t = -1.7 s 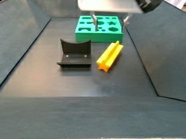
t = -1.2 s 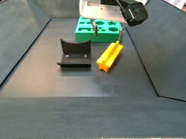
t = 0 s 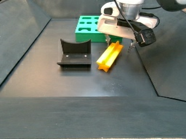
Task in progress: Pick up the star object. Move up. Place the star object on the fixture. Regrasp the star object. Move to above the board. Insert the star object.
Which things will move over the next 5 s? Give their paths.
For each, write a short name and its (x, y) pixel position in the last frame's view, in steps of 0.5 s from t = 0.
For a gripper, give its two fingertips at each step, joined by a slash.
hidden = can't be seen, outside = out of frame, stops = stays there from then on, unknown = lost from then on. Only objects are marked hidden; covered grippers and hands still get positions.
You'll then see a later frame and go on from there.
yellow star-shaped peg: (110, 56) (110, 56) (110, 56) (112, 57) (111, 56) (112, 56) (113, 54) (114, 46) (116, 36) (118, 24) (120, 23)
gripper: (109, 47)/(127, 51) (109, 47)/(127, 52) (109, 47)/(127, 52) (111, 48)/(122, 51) (112, 48)/(120, 50) (113, 48)/(121, 49) (113, 46)/(121, 48) (114, 38)/(123, 40) (115, 29)/(125, 31) (118, 17)/(128, 19) (116, 17)/(126, 18)

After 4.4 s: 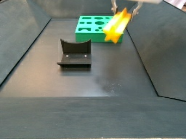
yellow star-shaped peg: (117, 25) (121, 21) (112, 31) (99, 29) (86, 26) (74, 23) (75, 23) (76, 26) (76, 35) (76, 43) (76, 43)
gripper: (117, 19)/(127, 21) (117, 15)/(128, 16) (107, 23)/(117, 24) (96, 29)/(106, 29) (83, 23)/(93, 23) (72, 11)/(82, 12) (71, 9)/(81, 9) (71, 8)/(82, 8) (72, 20)/(82, 20) (72, 28)/(81, 28) (72, 28)/(81, 28)

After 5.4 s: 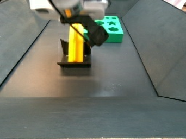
gripper: (65, 24)/(86, 24) (62, 5)/(85, 6) outside outside outside outside outside outside outside (63, 11)/(86, 9) (64, 27)/(86, 26)

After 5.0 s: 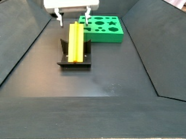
yellow star-shaped peg: (76, 43) (76, 42) (78, 30) (81, 18) (83, 2) hidden hidden hidden hidden hidden hidden
gripper: (64, 27)/(86, 26) (71, 35)/(80, 35) (73, 25)/(83, 24) (74, 8)/(85, 8) outside outside outside outside outside outside outside

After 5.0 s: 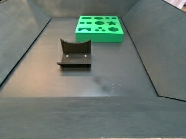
yellow star-shaped peg: hidden hidden (109, 0) (109, 0) (109, 0) (109, 0) (110, 2) (110, 4) (111, 5) (111, 5) (112, 6)

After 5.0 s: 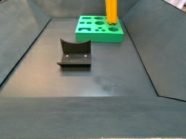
yellow star-shaped peg: (112, 6) (112, 7) (112, 7) (112, 8) (111, 10) (110, 11) (110, 12) (109, 12) (110, 14) (109, 14) (108, 15)
green board with shaped holes: (99, 29) (99, 29) (99, 29) (99, 29) (99, 29) (99, 29) (98, 28) (97, 28) (97, 28) (96, 28) (95, 29)
gripper: outside outside outside outside (108, 1)/(115, 1) (108, 3)/(114, 4) (108, 3)/(114, 4) (107, 4)/(113, 5) (108, 6)/(114, 7) stops

